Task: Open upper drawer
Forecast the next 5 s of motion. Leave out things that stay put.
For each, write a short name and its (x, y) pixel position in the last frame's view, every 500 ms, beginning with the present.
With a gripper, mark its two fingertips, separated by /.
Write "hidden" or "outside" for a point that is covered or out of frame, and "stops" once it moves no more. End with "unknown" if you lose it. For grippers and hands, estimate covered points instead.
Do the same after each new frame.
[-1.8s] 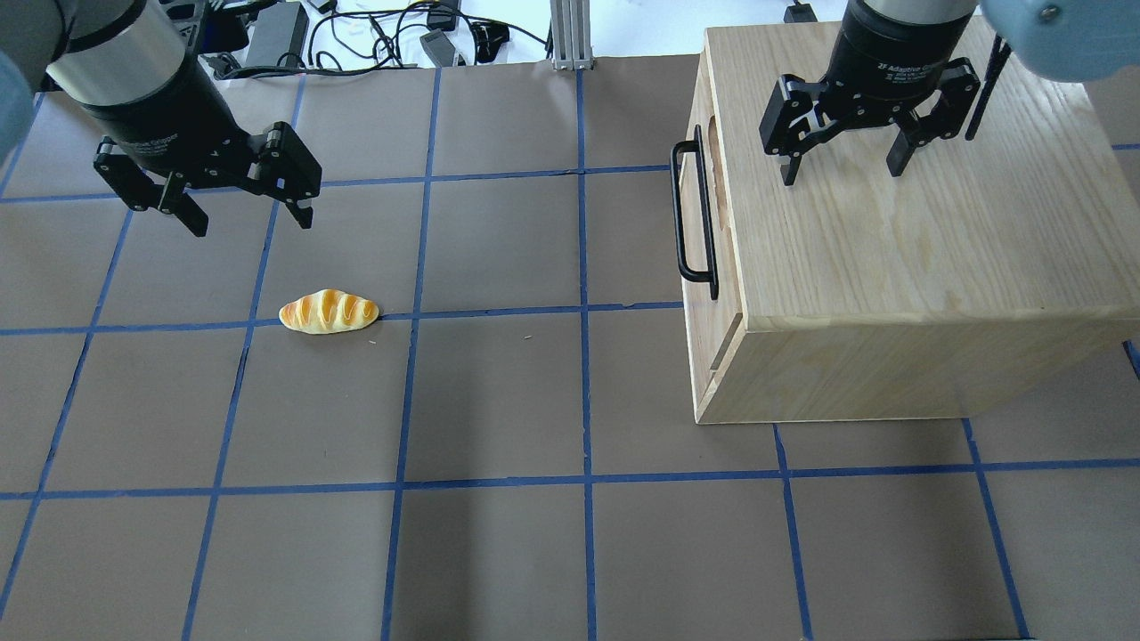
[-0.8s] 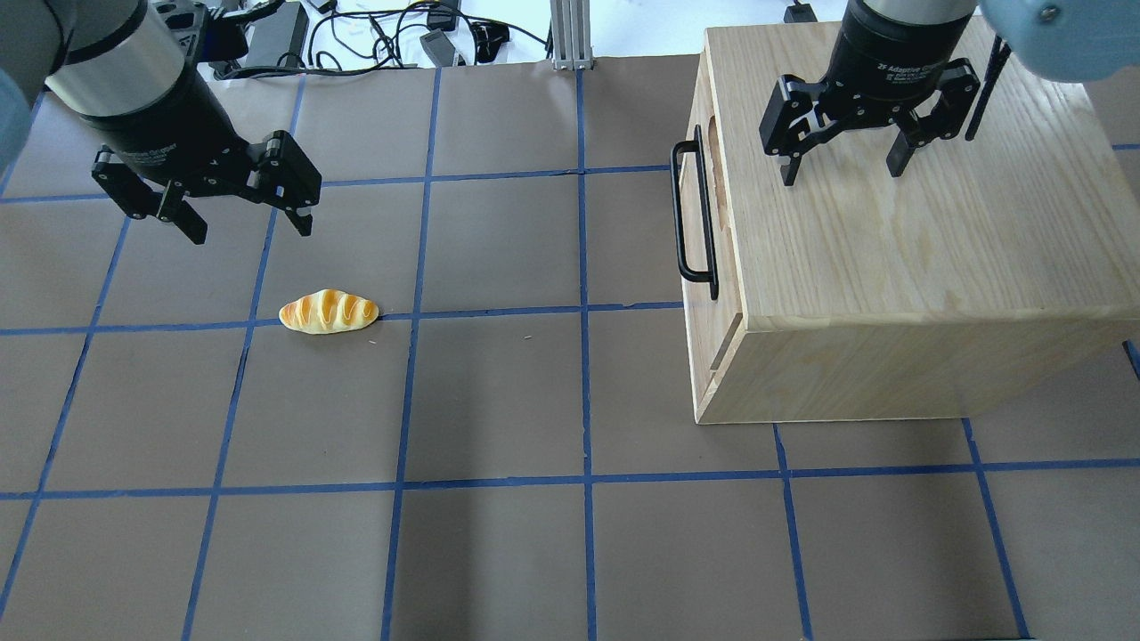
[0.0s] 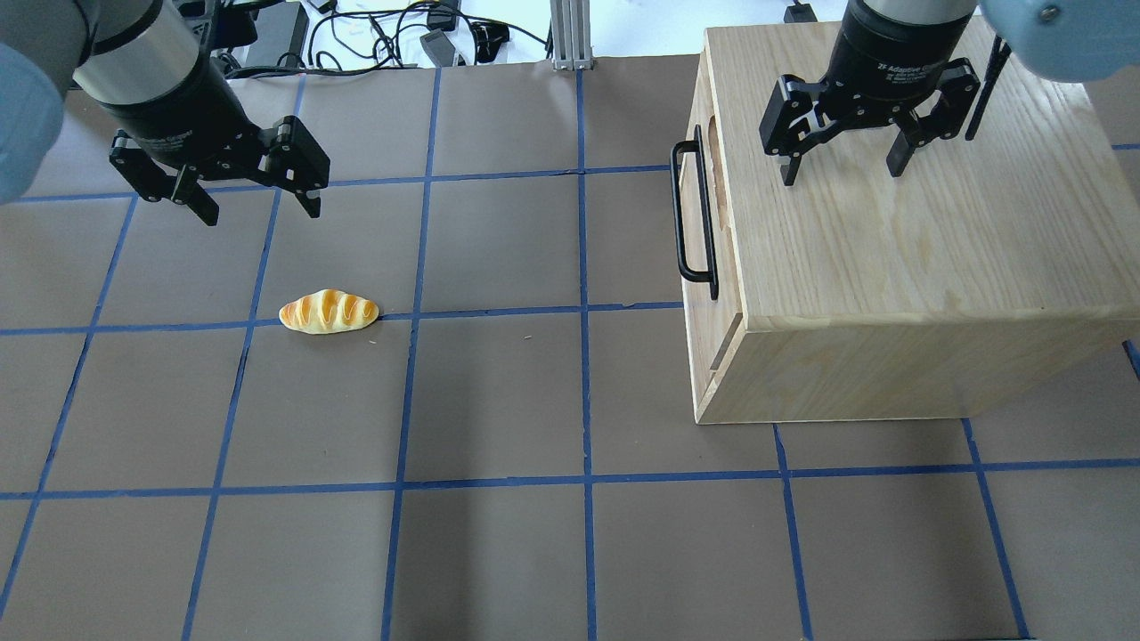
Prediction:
robot's left gripper: (218, 217)/(313, 210) (253, 209)/(344, 197) (363, 193)/(449, 175) (486, 201)/(568, 183) (553, 213)/(633, 191) (587, 221)/(666, 201) (597, 216)/(675, 197) (605, 210)/(681, 192) (614, 218)/(690, 202) (612, 219)/(687, 207) (605, 220)/(679, 212)

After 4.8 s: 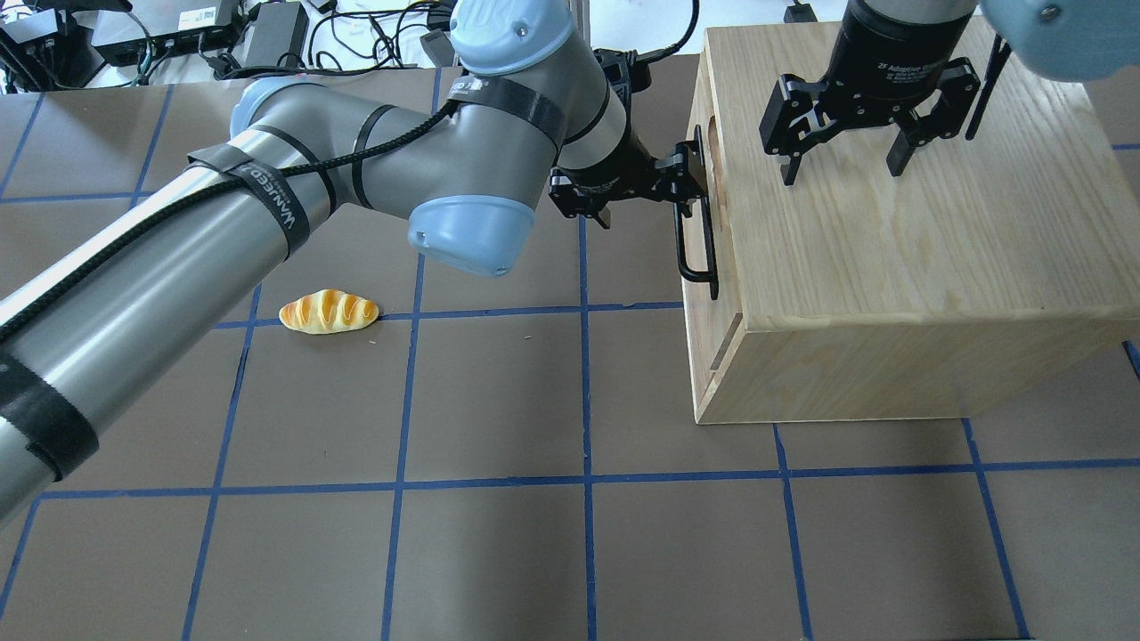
upper wooden drawer with black handle: (851, 214) (837, 214) (828, 214) (819, 214) (810, 214) (801, 214) (791, 214) (778, 215) (757, 215) (742, 215) (729, 215)
robot's left gripper: (610, 221)/(684, 211) (596, 214)/(669, 209) (590, 199)/(665, 195) (580, 199)/(654, 196) (567, 204)/(641, 202) (558, 205)/(632, 202) (545, 204)/(619, 202) (531, 200)/(604, 200) (514, 198)/(587, 199) (491, 192)/(564, 194) (487, 192)/(560, 194)

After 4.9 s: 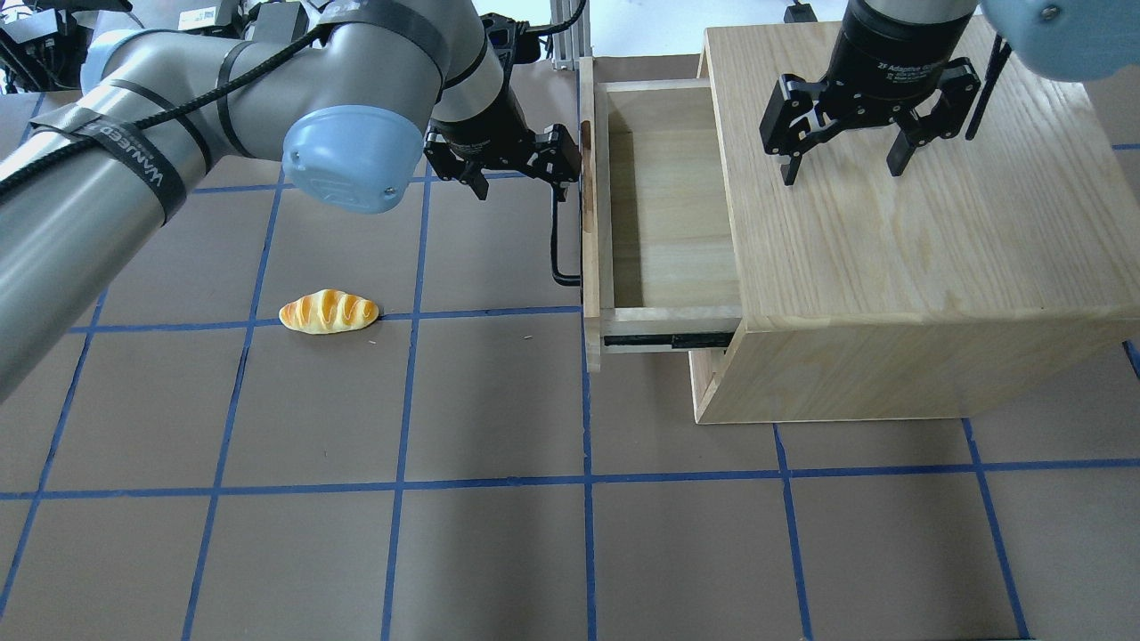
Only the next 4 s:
upper wooden drawer with black handle: (730, 215) (725, 215) (720, 215) (713, 216) (704, 216) (694, 217) stops
robot's left gripper: (487, 192)/(560, 194) (484, 190)/(557, 193) (475, 187)/(547, 190) (469, 185)/(541, 189) (459, 187)/(531, 191) (437, 188)/(512, 194) (380, 181)/(461, 183) (249, 184)/(338, 177) (198, 200)/(292, 193)

